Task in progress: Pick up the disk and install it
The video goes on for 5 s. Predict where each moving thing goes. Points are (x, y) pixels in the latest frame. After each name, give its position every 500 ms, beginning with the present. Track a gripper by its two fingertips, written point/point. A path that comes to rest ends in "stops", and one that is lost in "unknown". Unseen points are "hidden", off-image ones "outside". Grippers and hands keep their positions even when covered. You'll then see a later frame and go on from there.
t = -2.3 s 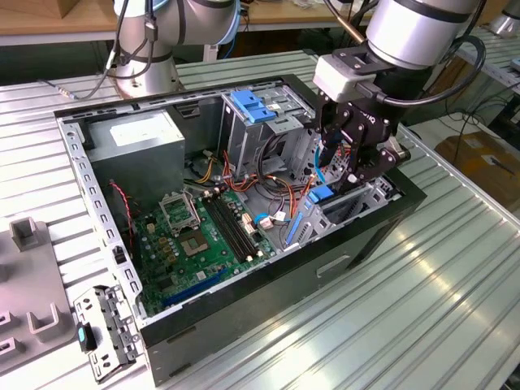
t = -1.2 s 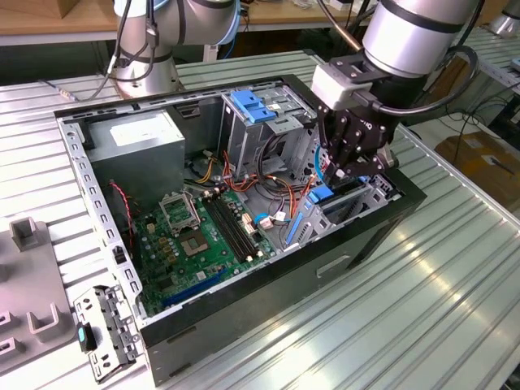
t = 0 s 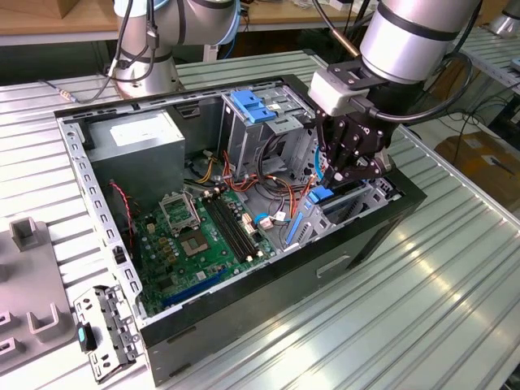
orange and red power cable with black connector: (329, 165) (329, 165) (330, 163) (331, 161) (332, 160) (333, 159) (334, 157) (335, 157) (336, 156) stops
gripper: (331, 182)/(331, 183) (331, 182)/(332, 183) (335, 181)/(335, 181) (342, 178)/(342, 178) (344, 177)/(344, 177) (346, 176)/(346, 176) (349, 174)/(349, 175) (350, 174)/(350, 174) (352, 171)/(353, 171) (357, 168)/(358, 168) (361, 166)/(361, 166)

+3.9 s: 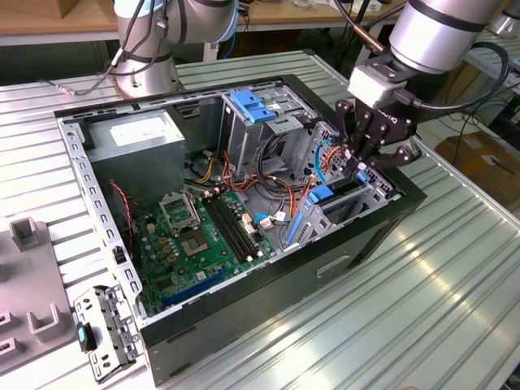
gripper: (352, 172)/(352, 172) (355, 169)/(356, 169) (361, 166)/(361, 166) (363, 163)/(363, 163) (367, 157)/(367, 157) (369, 155)/(369, 155) (372, 151)/(373, 152) (373, 151)/(374, 151) (374, 150)/(375, 150) (375, 147)/(376, 147) (376, 144)/(376, 144)

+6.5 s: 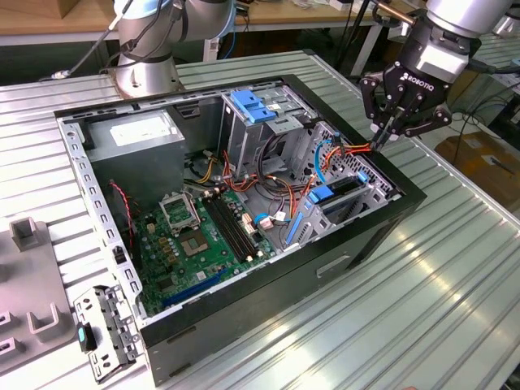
gripper: (376, 144)/(377, 144) (374, 143)/(378, 145) (370, 141)/(383, 147) (370, 141)/(383, 147) (372, 141)/(385, 146) (374, 138)/(387, 143) (373, 140)/(386, 145) (371, 143)/(384, 146) (369, 142)/(382, 145) stops

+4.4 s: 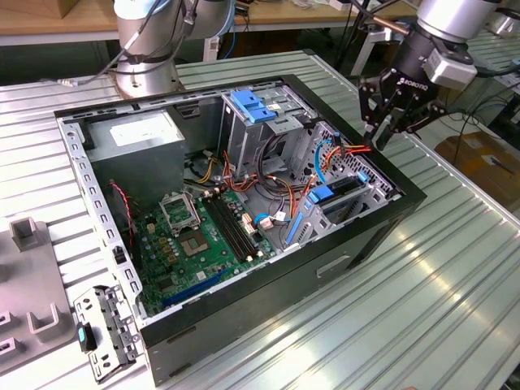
gripper: (367, 141)/(380, 144) (367, 142)/(380, 145) (367, 143)/(379, 146) (371, 144)/(375, 145) (371, 144)/(375, 144) (370, 143)/(374, 144) (365, 145)/(369, 146) stops

